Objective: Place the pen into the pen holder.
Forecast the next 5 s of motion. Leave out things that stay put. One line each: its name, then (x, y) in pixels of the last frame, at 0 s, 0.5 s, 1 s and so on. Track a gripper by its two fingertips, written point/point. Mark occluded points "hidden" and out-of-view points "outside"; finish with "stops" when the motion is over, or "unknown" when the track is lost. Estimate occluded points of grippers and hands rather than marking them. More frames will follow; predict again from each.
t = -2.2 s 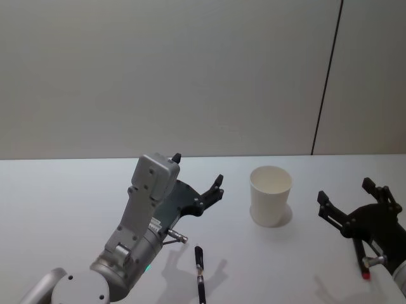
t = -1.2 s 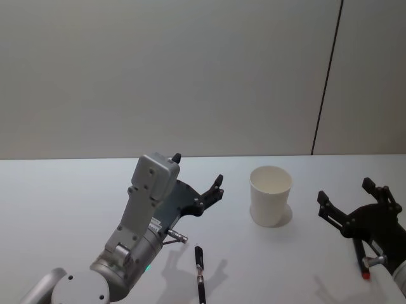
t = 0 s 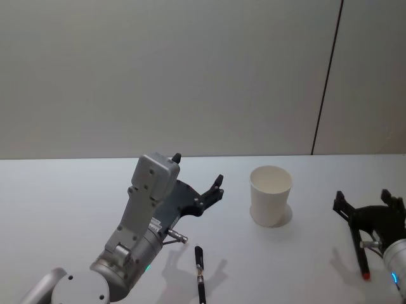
black marker with red ends: (358, 246) (358, 246) (358, 246) (358, 246) (357, 246) (355, 245) (349, 245) (344, 233) (337, 208) (326, 176) (308, 140)
right gripper: (339, 193)/(384, 191) (350, 207)/(394, 210) (352, 219)/(397, 224) (345, 223)/(388, 228) (342, 224)/(377, 230) (341, 228)/(363, 231) (341, 231)/(352, 231) (338, 221)/(347, 219) (331, 195)/(341, 192) (320, 160)/(330, 158) (301, 126)/(312, 123)

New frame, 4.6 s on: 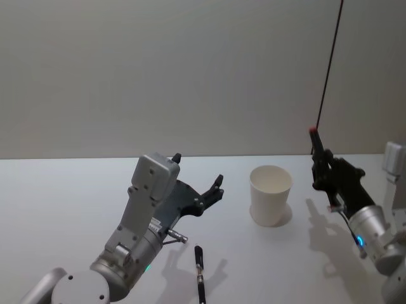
black marker with red ends: (324, 169) (304, 133) (282, 120) (270, 123) (269, 128) (270, 135) (272, 174) (273, 202) stops
right gripper: (317, 153)/(327, 151) (297, 120)/(308, 116) (274, 108)/(285, 103) (262, 112)/(273, 106) (262, 117)/(271, 111) (264, 119)/(275, 112) (260, 118)/(284, 106) (256, 117)/(292, 102) (256, 108)/(292, 94) (260, 92)/(296, 80) (263, 79)/(301, 68)

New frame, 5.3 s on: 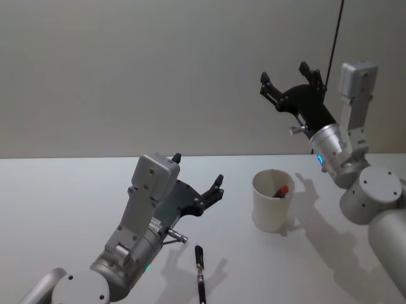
left gripper: (178, 155)/(220, 177) (178, 155)/(220, 177) (178, 155)/(220, 177) (178, 155)/(220, 177) (178, 155)/(220, 177) (178, 155)/(220, 177) (178, 161)/(220, 181) (177, 176)/(218, 192) (177, 191)/(217, 202) (175, 215)/(214, 224) (172, 241)/(211, 248)
right gripper: (265, 73)/(303, 63) (276, 68)/(316, 60) (304, 80)/(347, 78) (327, 106)/(371, 104) (341, 130)/(386, 128) (348, 148)/(393, 145) (350, 156)/(394, 152) (350, 158)/(394, 154) stops

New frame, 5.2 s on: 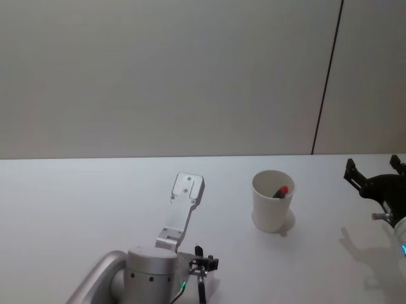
black and silver pen: (200, 277) (200, 277) (200, 277) (196, 277) (192, 276) (188, 253) (188, 218) (192, 183) (196, 149) (208, 136) (221, 129)
left gripper: (171, 251)/(210, 257) (174, 260)/(210, 265) (179, 267)/(208, 272) (189, 270)/(202, 273) (190, 270)/(198, 272) (186, 247)/(194, 250) (186, 212)/(194, 214) (189, 177)/(197, 180) (192, 143)/(200, 146) (204, 131)/(212, 136) (218, 124)/(226, 131)

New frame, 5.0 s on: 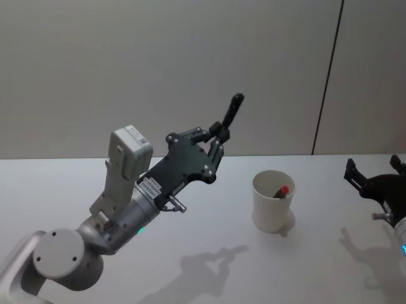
black and silver pen: (221, 129) (236, 150) (247, 166) (250, 172) stops
left gripper: (218, 124)/(226, 131) (235, 145)/(242, 154) (247, 161)/(252, 172) (250, 168)/(255, 179) (251, 170)/(256, 181) stops
right gripper: (350, 160)/(395, 156) (347, 159)/(391, 155) (339, 158)/(382, 151) (323, 157)/(362, 145) (307, 162)/(342, 142) (300, 174)/(326, 144) (300, 191)/(314, 150) (301, 204)/(303, 156) (297, 196)/(303, 151) (285, 186)/(295, 145) (274, 177)/(287, 140)

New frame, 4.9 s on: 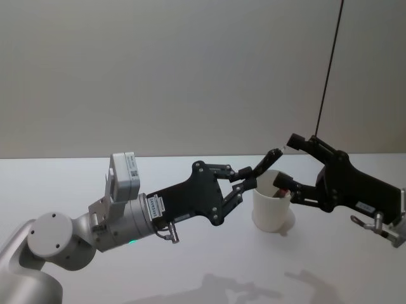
black and silver pen: (252, 174) (252, 174) (250, 175) (249, 175) (249, 172) (253, 170) (262, 167) (281, 156) (297, 144) (311, 137) (320, 135)
left gripper: (252, 171)/(256, 182) (252, 171)/(256, 182) (252, 170)/(257, 184) (251, 168)/(258, 185) (249, 160)/(263, 194) (247, 156)/(265, 199) stops
right gripper: (276, 179)/(289, 140) (268, 172)/(278, 142) (263, 169)/(272, 148) (258, 166)/(265, 155) (258, 163)/(265, 153) (265, 159)/(272, 149) (275, 155)/(282, 145) (294, 146)/(301, 136) (308, 135)/(315, 125) (319, 128)/(326, 119) (325, 125)/(333, 118)

